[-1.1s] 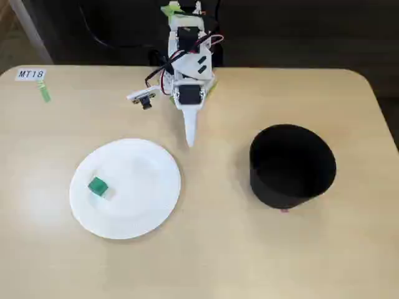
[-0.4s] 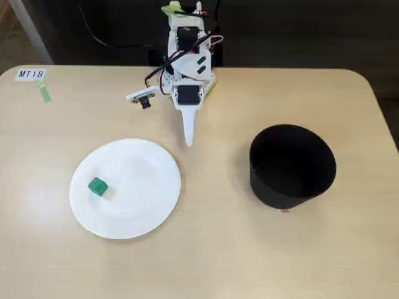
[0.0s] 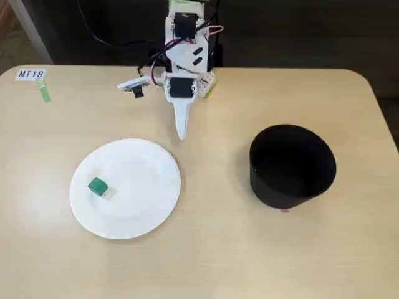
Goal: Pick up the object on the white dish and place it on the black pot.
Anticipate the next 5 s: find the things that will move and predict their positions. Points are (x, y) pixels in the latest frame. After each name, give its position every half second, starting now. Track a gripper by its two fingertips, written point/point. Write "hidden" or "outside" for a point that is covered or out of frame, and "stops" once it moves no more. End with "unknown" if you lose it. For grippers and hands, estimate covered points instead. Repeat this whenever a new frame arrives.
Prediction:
green cube: (98, 186) (98, 186) (98, 186) (98, 186) (98, 186) (97, 183) (94, 177) (139, 160) (221, 145) (250, 160) (280, 176)
gripper: (181, 137)/(181, 137) (147, 146)/(147, 146) (116, 146)/(116, 146) (97, 168)/(97, 168) (104, 170)/(86, 188) (108, 172)/(90, 191) (102, 175)/(96, 181) (110, 168)/(104, 173) (263, 142)/(268, 144) (298, 154)/(305, 156) (289, 154)/(324, 163)

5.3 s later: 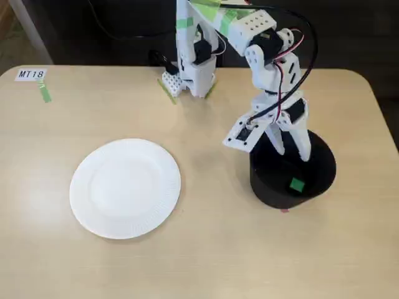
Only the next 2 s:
gripper: (285, 154)/(301, 159) (207, 127)/(207, 127) (186, 120)/(186, 120) (190, 130)/(190, 130) (191, 134)/(191, 134)

